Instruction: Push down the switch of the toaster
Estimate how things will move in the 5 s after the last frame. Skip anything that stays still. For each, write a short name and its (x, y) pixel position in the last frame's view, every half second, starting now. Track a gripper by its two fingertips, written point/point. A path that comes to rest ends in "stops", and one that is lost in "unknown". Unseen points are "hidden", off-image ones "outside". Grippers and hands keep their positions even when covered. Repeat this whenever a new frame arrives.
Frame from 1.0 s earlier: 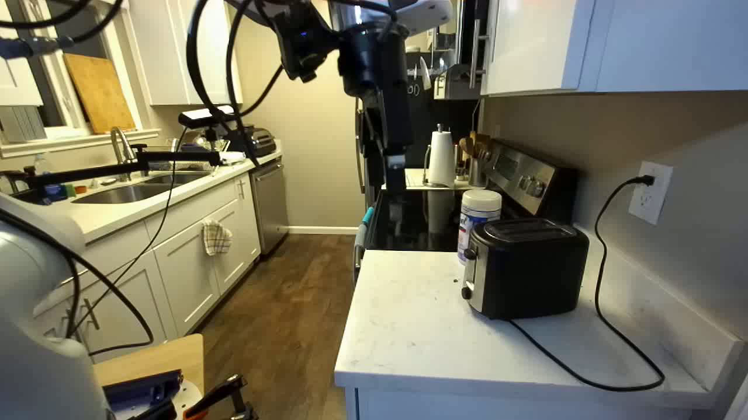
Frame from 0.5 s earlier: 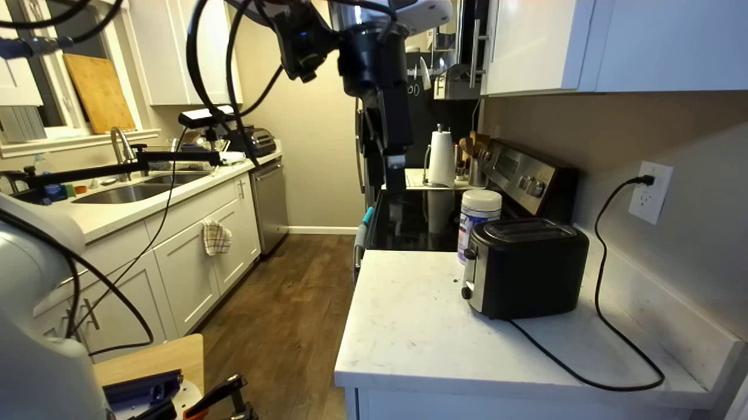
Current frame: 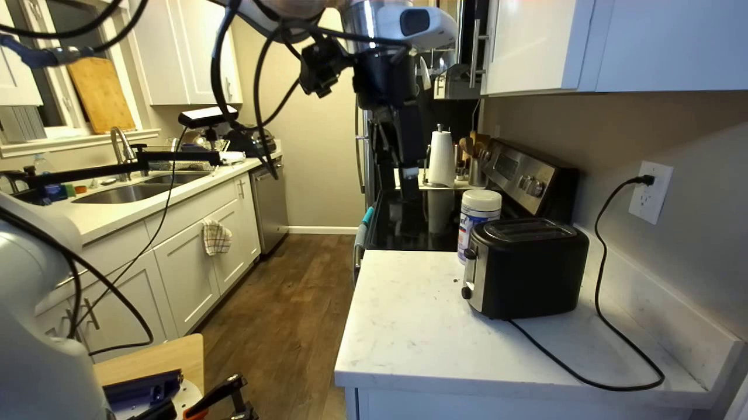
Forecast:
gripper: (411, 198)/(391, 191) (429, 212)/(411, 194) (449, 231)/(430, 212) (460, 237)/(442, 216) (462, 235)/(451, 219) (467, 239)/(464, 235) (467, 243)/(467, 243) (460, 247)/(460, 247) (465, 245)/(465, 244) (469, 246)/(469, 246) (466, 255)/(466, 254)

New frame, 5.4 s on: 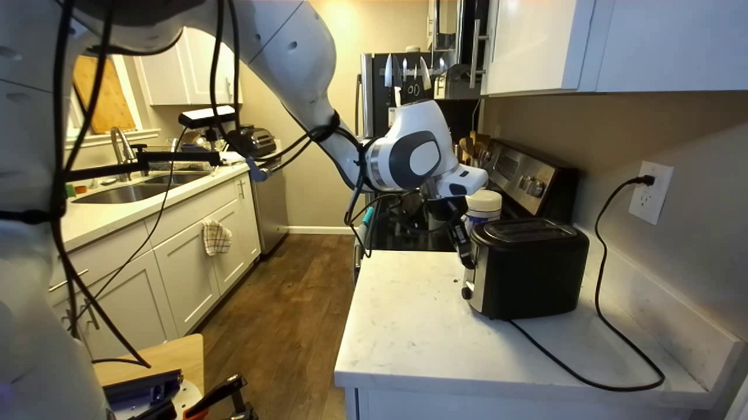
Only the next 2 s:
black toaster lever: (470, 264) (469, 274) stops
gripper: (467, 263)/(467, 263) (465, 283)/(465, 283) (466, 283)/(466, 282) (461, 265)/(461, 265) (409, 255)/(409, 255)

